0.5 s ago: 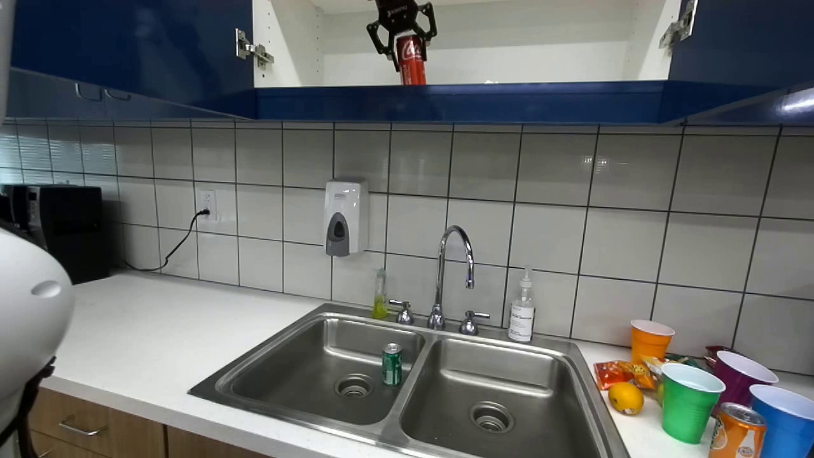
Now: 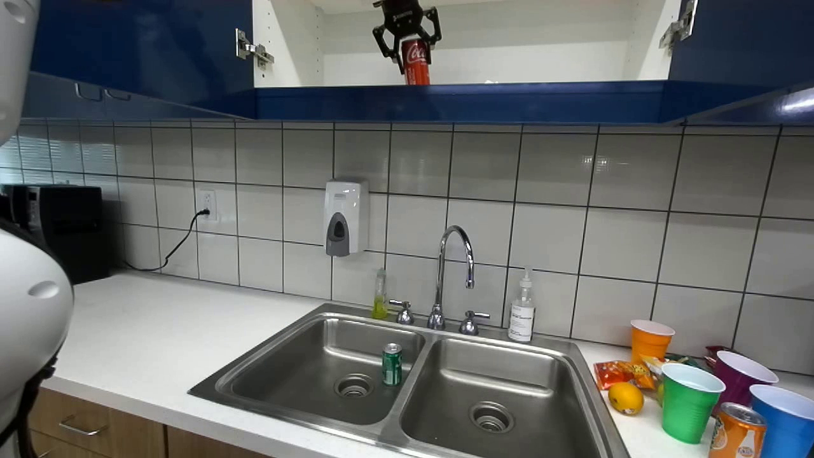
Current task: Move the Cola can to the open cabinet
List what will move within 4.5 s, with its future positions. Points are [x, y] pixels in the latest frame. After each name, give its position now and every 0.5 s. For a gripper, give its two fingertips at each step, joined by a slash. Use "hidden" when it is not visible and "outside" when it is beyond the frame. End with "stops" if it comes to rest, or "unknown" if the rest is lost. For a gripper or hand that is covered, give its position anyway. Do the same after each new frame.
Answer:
gripper: [430, 64]/[405, 73] [434, 66]/[410, 74] [444, 72]/[409, 83] [446, 74]/[411, 85] [439, 69]/[403, 78] [430, 56]/[391, 64] [407, 49]/[365, 53] [375, 62]/[330, 62] [348, 88]/[300, 85] [330, 122]/[280, 118]

